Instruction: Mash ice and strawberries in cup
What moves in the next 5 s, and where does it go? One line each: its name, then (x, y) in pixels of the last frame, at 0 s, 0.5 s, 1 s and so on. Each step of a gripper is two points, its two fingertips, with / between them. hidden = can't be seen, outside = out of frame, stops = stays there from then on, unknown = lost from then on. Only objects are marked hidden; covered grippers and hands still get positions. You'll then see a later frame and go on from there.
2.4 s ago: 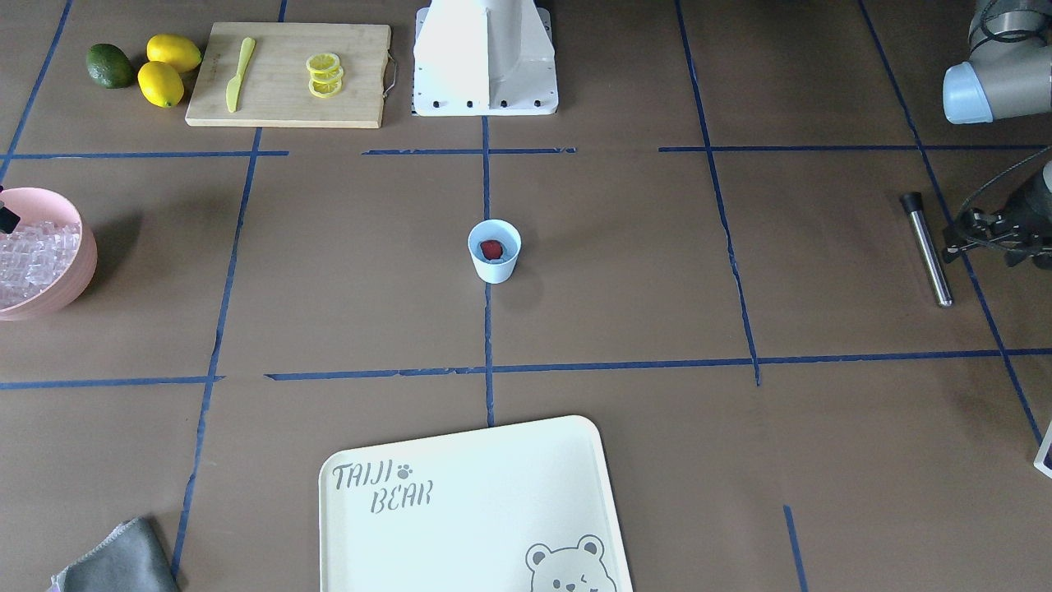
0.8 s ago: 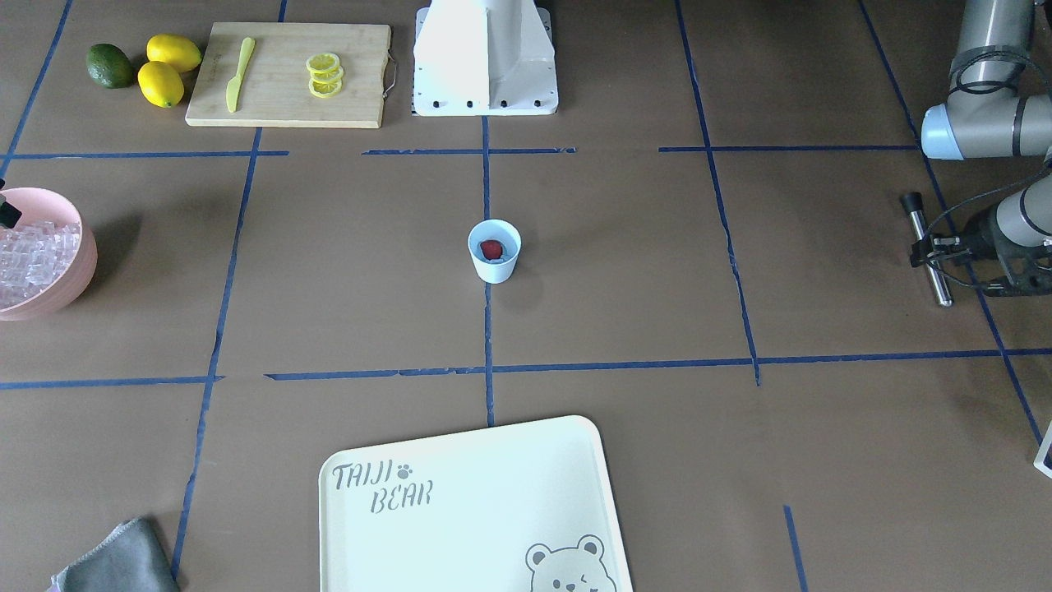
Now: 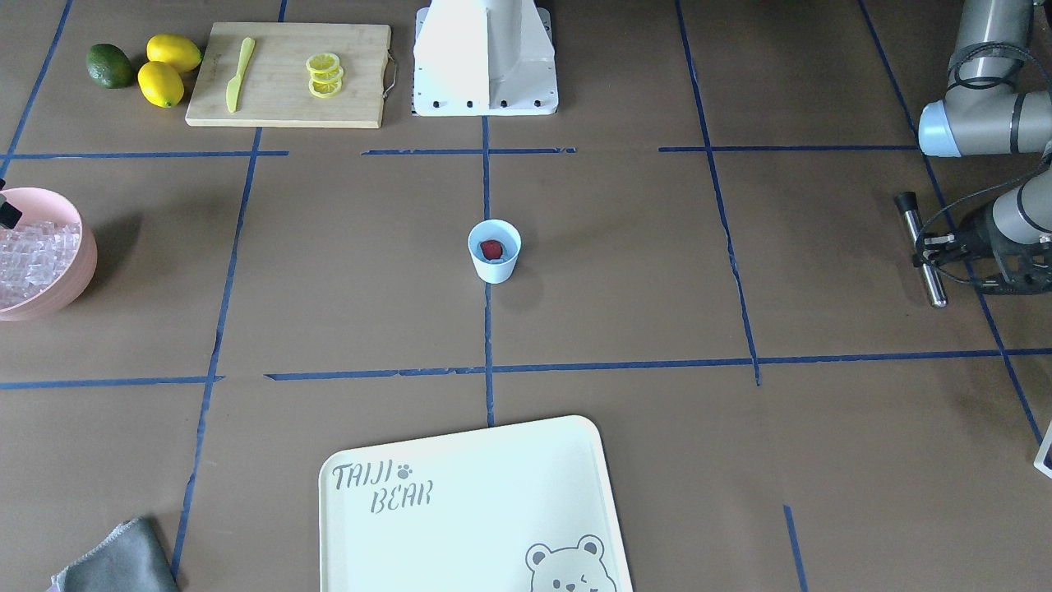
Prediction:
steel muddler with black tip: (920, 248) (897, 245) (755, 219) (597, 190) (527, 187) (506, 200) (492, 209) (488, 212) (484, 215) (503, 222) (570, 237)
robot's left gripper: (928, 264)/(913, 264) (884, 261)/(868, 258) (788, 230)/(770, 222) (612, 198)/(595, 184) (509, 175)/(491, 163) (503, 200)/(485, 190) (494, 217)/(477, 208) (487, 222)/(470, 213) (485, 221)/(468, 212) (480, 212)/(463, 203) (473, 160)/(456, 149)

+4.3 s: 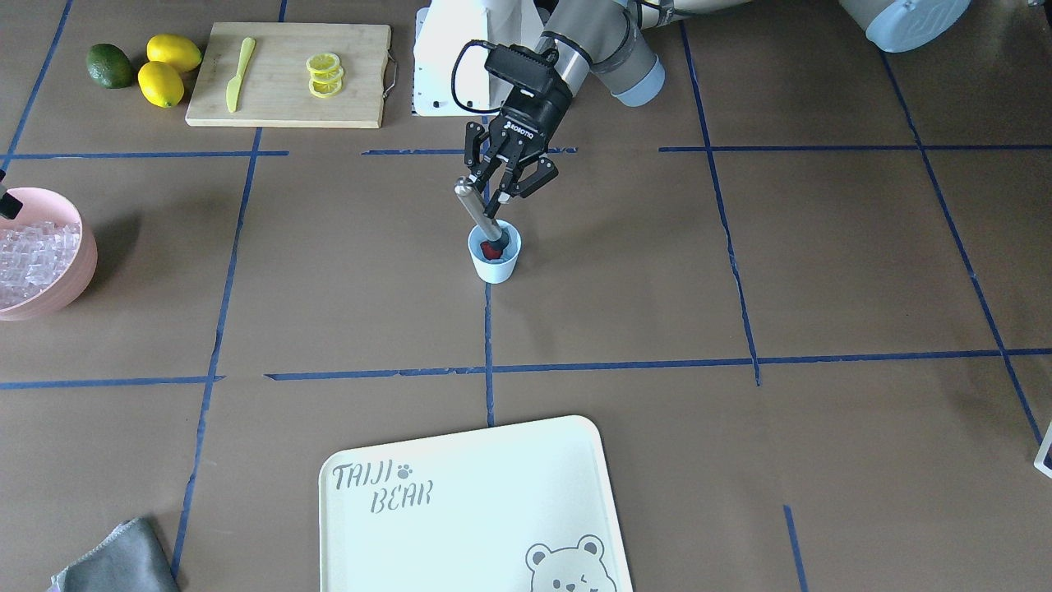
steel muddler with black tip: (482, 217) (548, 232) (615, 247) (682, 262) (818, 263) (926, 261) (930, 250) (934, 240) (932, 245) (930, 250) (929, 255)
robot's left gripper: (485, 221)/(468, 212) (467, 171)/(451, 161) (528, 183)/(509, 174) (702, 272)/(681, 264) (863, 284)/(842, 280) (941, 255)/(920, 256) (943, 242)/(924, 244) (943, 257)/(925, 260) (945, 259)/(927, 262) (946, 259)/(927, 262) (956, 254)/(902, 263)
robot's right gripper: (17, 213)/outside (16, 212)/outside (10, 210)/outside (4, 204)/outside (3, 198)/outside stops

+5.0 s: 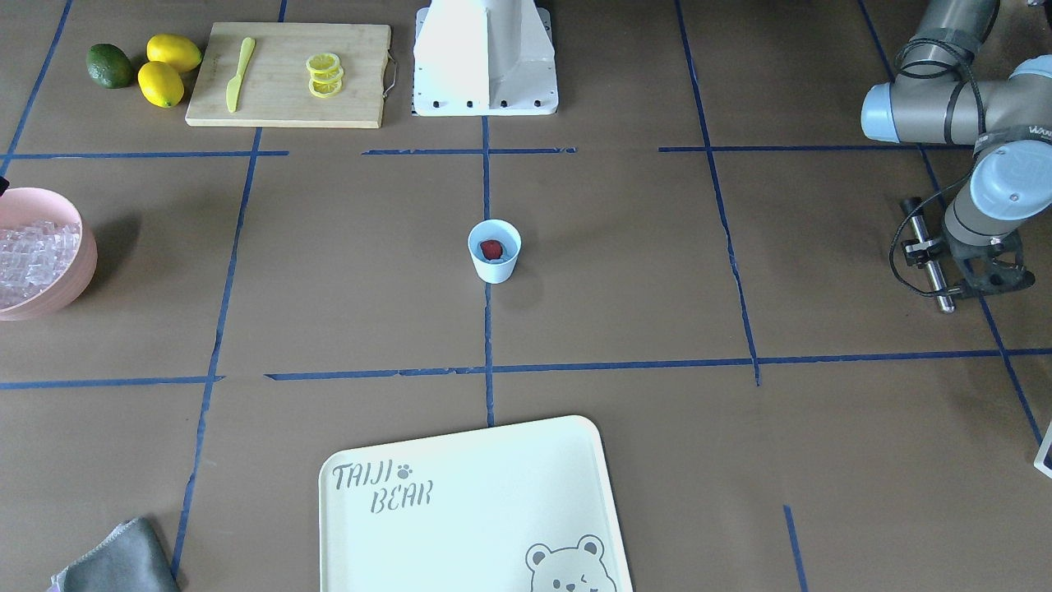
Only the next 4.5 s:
robot's left gripper: (956, 253)/(900, 261) (1022, 240)/(957, 236) outside/(1046, 212) outside outside outside outside outside outside outside
robot's right gripper: (3, 192)/outside outside outside outside outside outside stops

